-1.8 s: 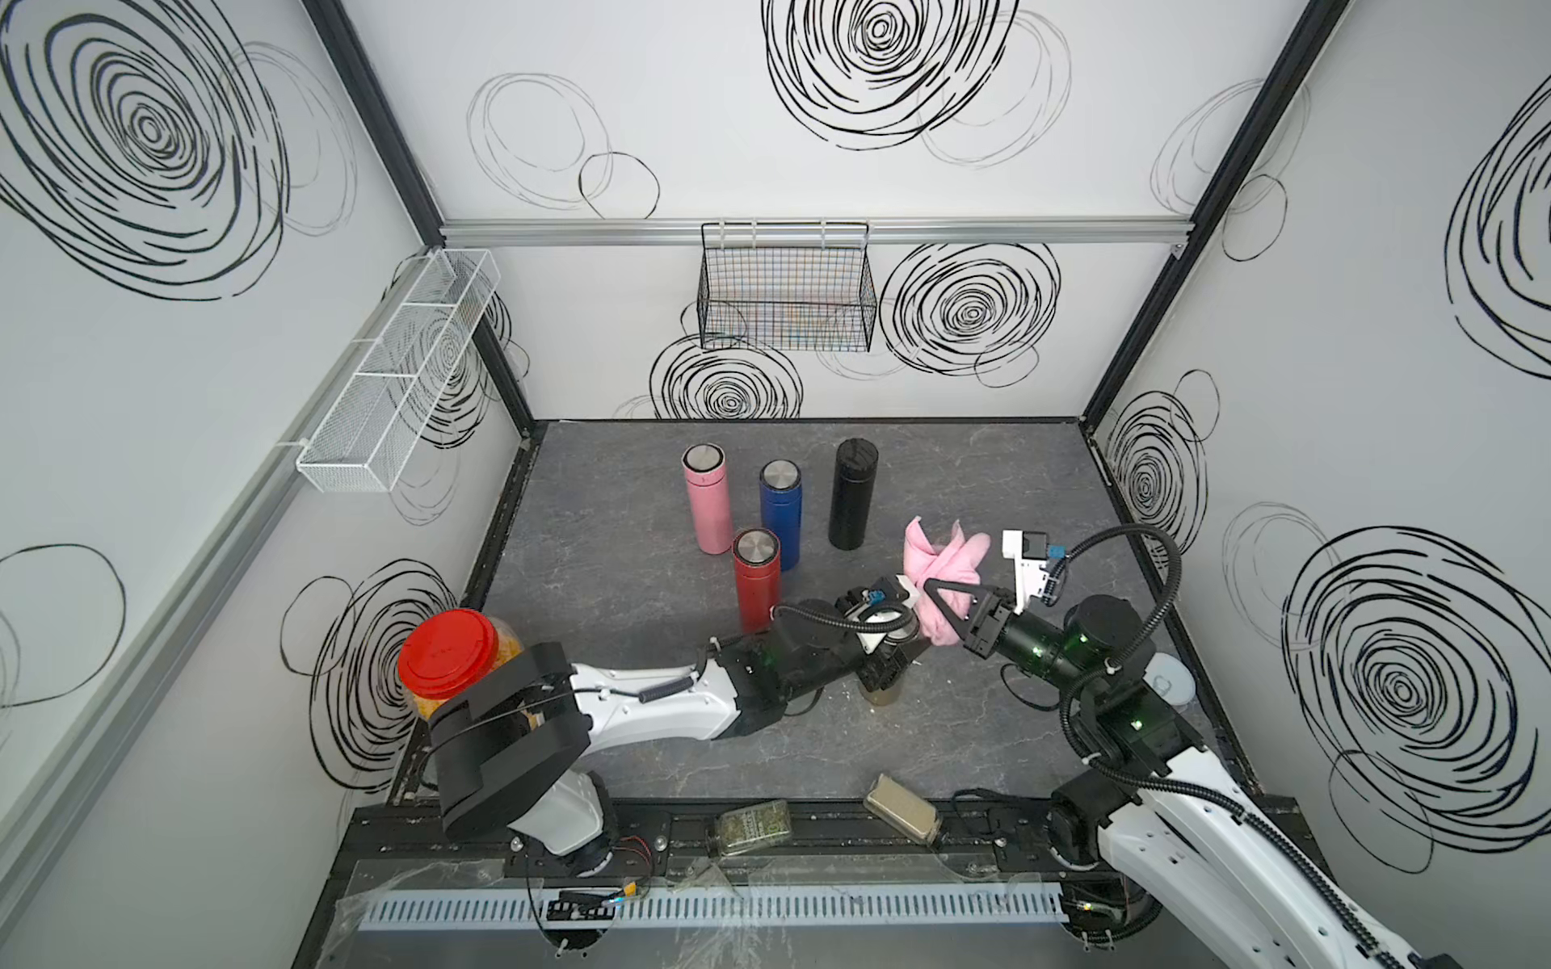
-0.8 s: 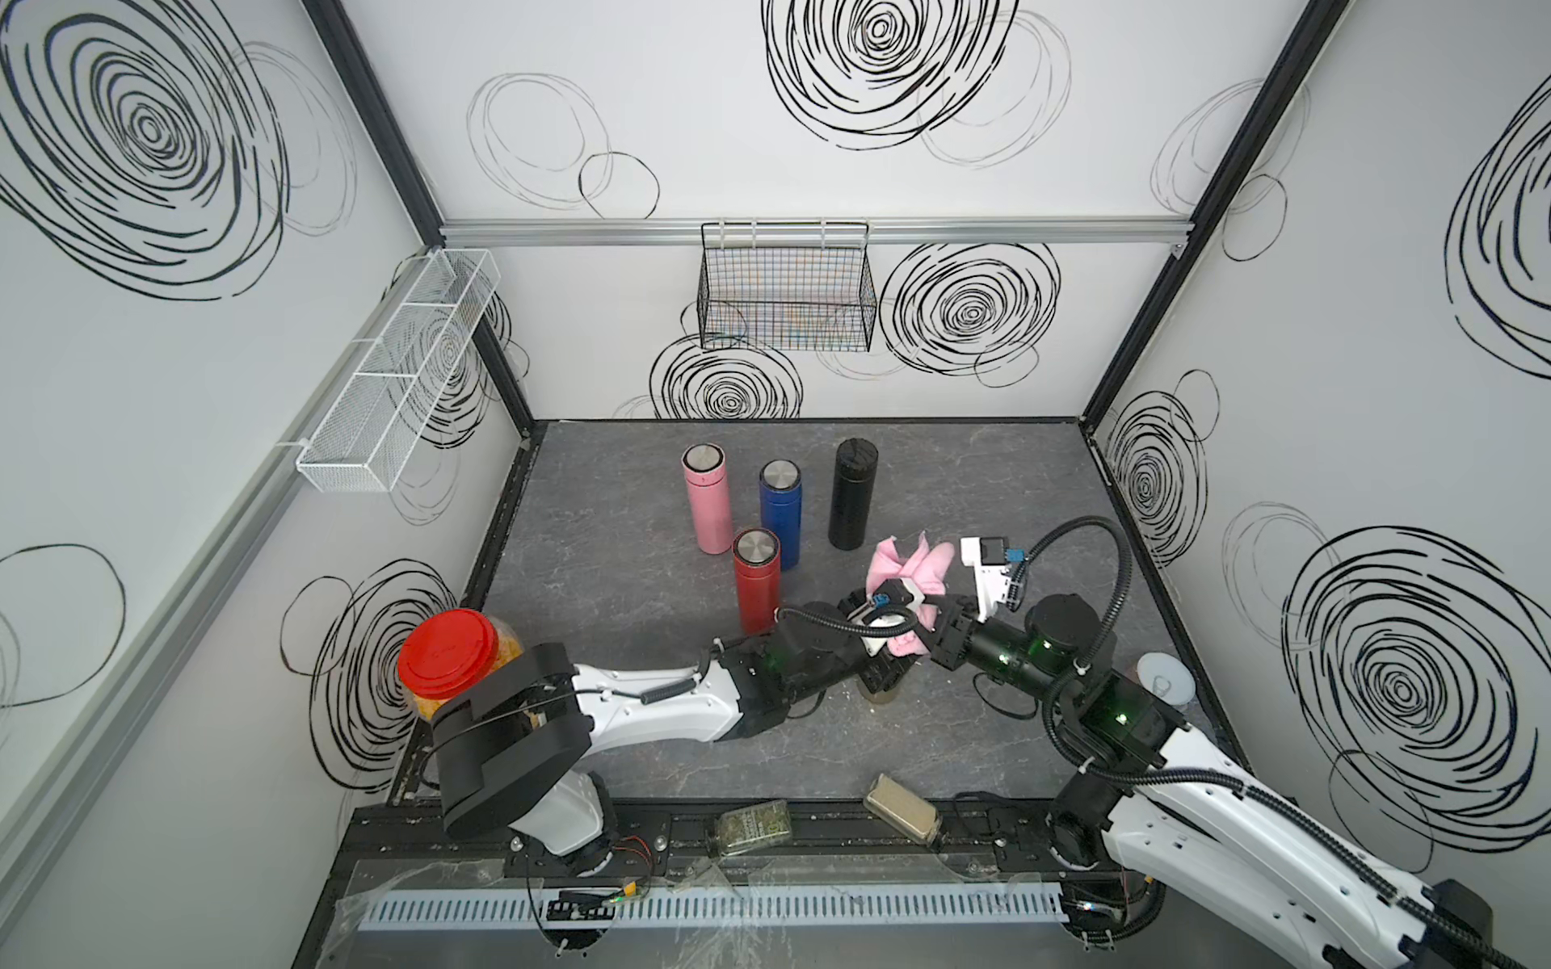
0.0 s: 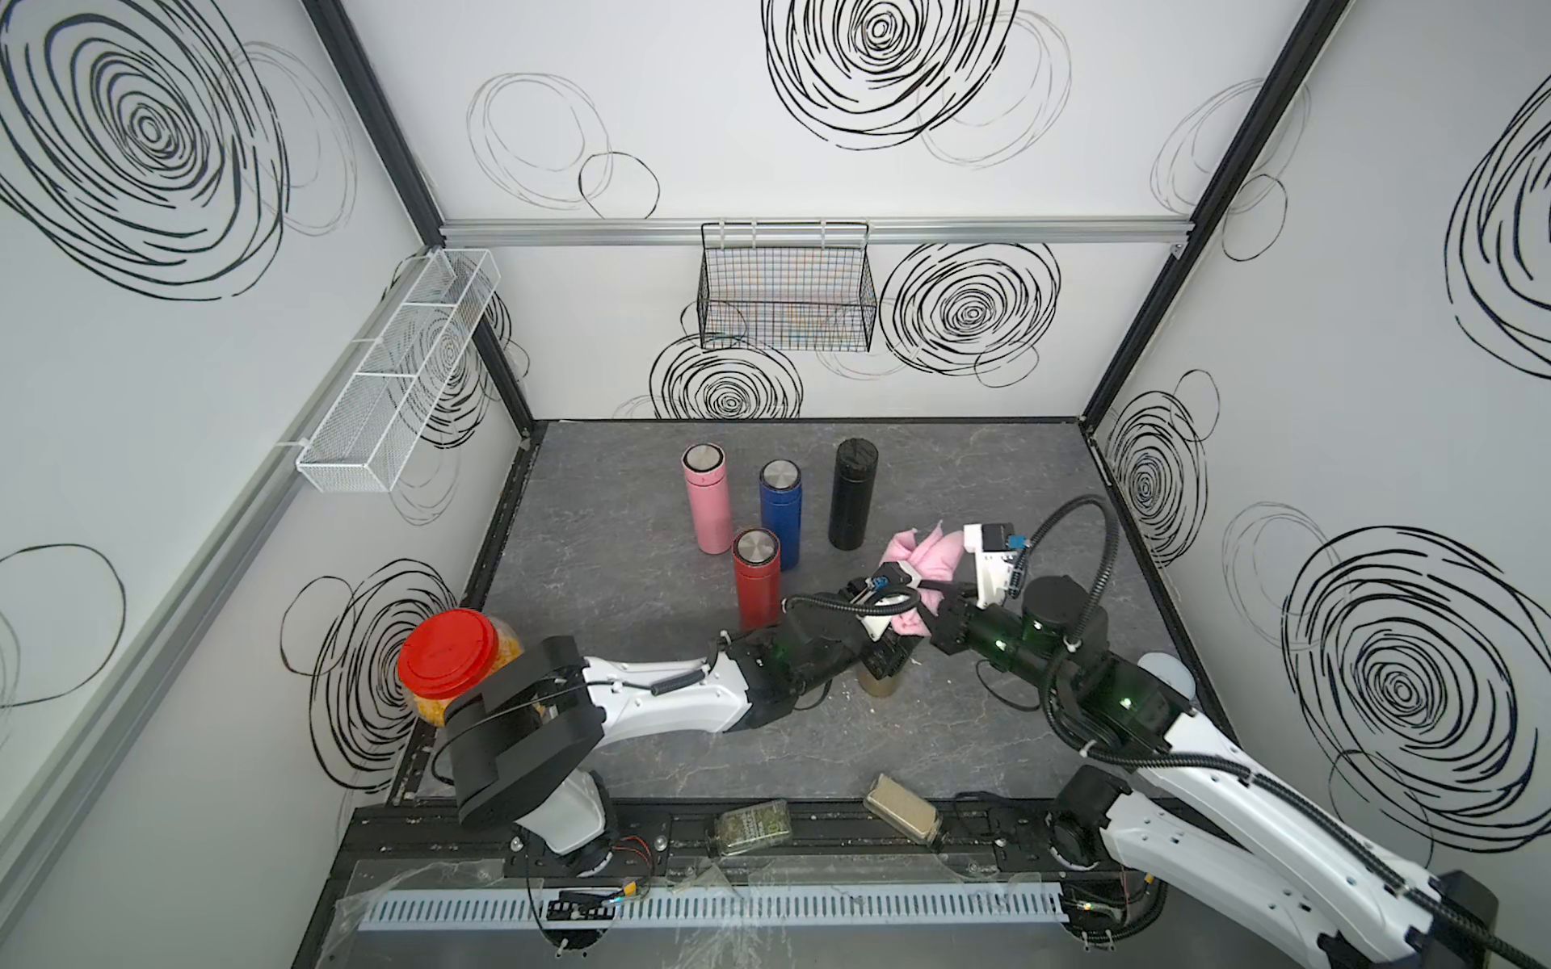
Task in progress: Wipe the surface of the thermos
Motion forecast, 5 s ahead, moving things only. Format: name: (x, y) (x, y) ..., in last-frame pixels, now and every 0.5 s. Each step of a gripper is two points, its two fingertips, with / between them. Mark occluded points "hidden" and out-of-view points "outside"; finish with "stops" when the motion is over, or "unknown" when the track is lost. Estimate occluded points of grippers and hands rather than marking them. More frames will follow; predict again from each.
gold thermos: (882, 647) (885, 641) (890, 624) (894, 610) (892, 607) (895, 606) (888, 603) (898, 593) stops
pink cloth: (921, 577) (953, 650) (920, 662) (912, 675) (955, 656) (958, 659) (948, 655) (956, 652) (934, 675) (962, 647) (925, 680)
robot's left gripper: (899, 586)/(931, 621) (871, 571)/(911, 586) (852, 563)/(891, 560) (841, 545)/(881, 538) (833, 537)/(871, 530) (835, 537)/(872, 530) (827, 536)/(863, 527) (836, 531)/(870, 521) (844, 540)/(878, 531) stops
robot's right gripper: (904, 586)/(907, 586) (938, 658)/(941, 658) (903, 668)/(905, 667) (903, 676)/(906, 675) (946, 652)/(949, 653) (932, 667)/(935, 668) (933, 645)/(935, 645) (938, 647)/(940, 647) (911, 674)/(913, 673) (950, 633)/(953, 633) (908, 672)/(911, 671)

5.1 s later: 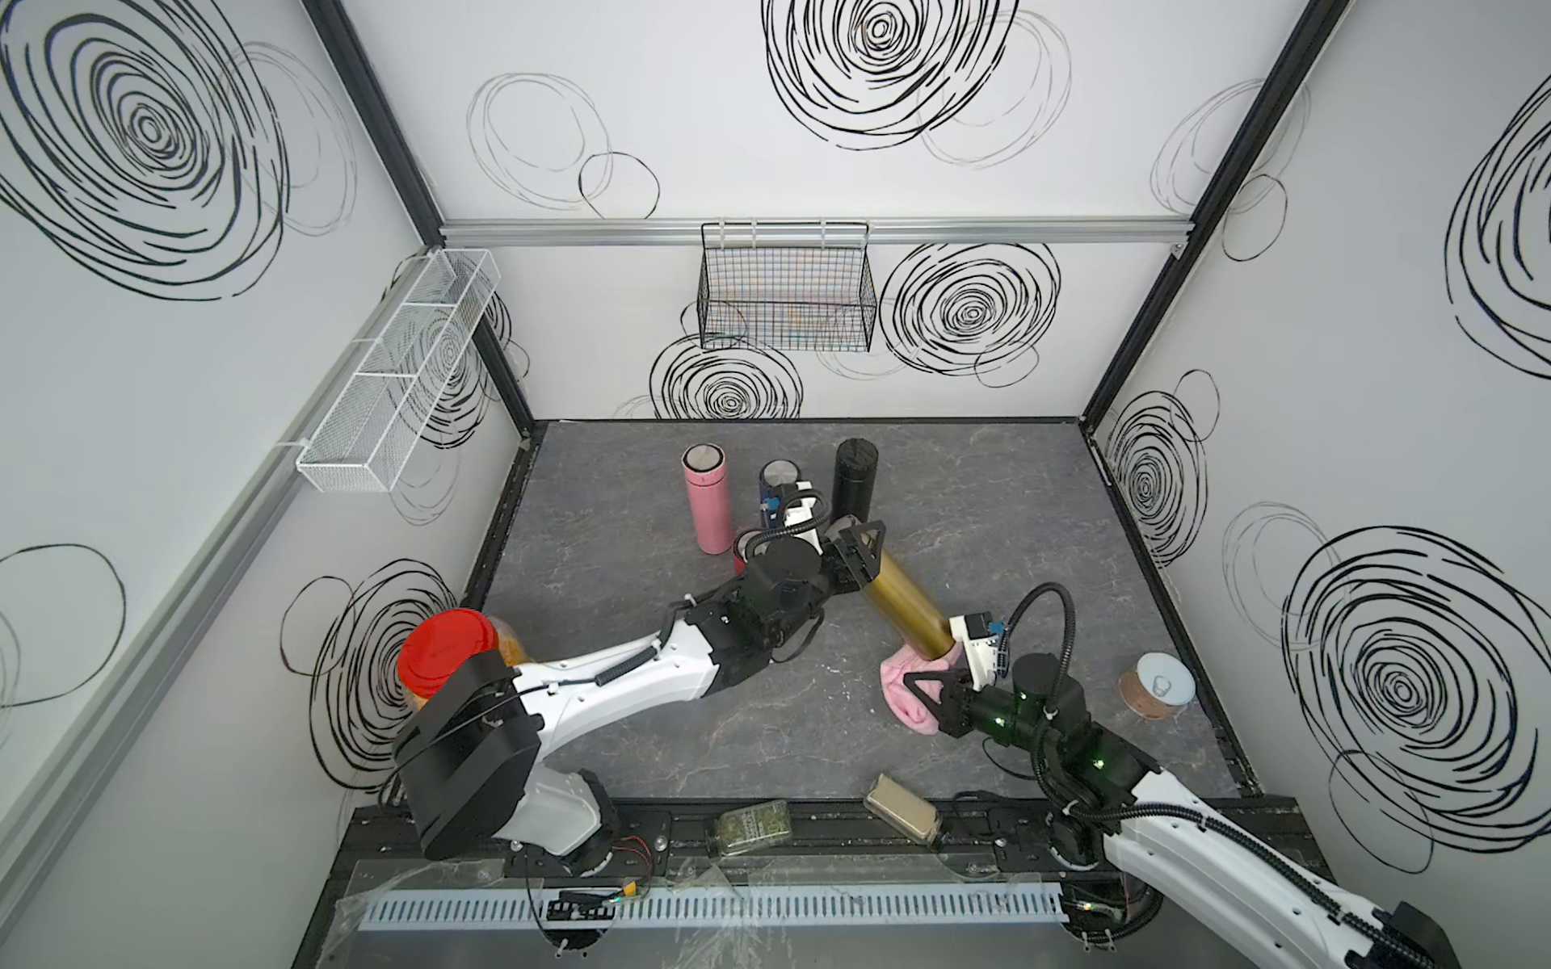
gold thermos: (904, 603) (915, 565) (911, 539) stops
pink cloth: (919, 686) (958, 664) (979, 656) stops
robot's left gripper: (850, 536)/(883, 527) (872, 493)/(919, 493) (907, 478)/(953, 484) (915, 480)/(957, 488) (896, 482)/(937, 488) (880, 486)/(941, 496) (871, 457)/(944, 467) (716, 488)/(797, 483) (556, 548)/(628, 513) (531, 573)/(598, 543) (558, 573)/(620, 555)
robot's right gripper: (906, 679)/(908, 678) (950, 663)/(953, 663) (967, 652)/(971, 653) (969, 649)/(972, 650) (967, 649)/(970, 650) (964, 647)/(968, 648) (963, 648)/(967, 649) (957, 658)/(971, 661) (942, 601)/(998, 614) (998, 539)/(1057, 561) (1024, 541)/(1090, 560)

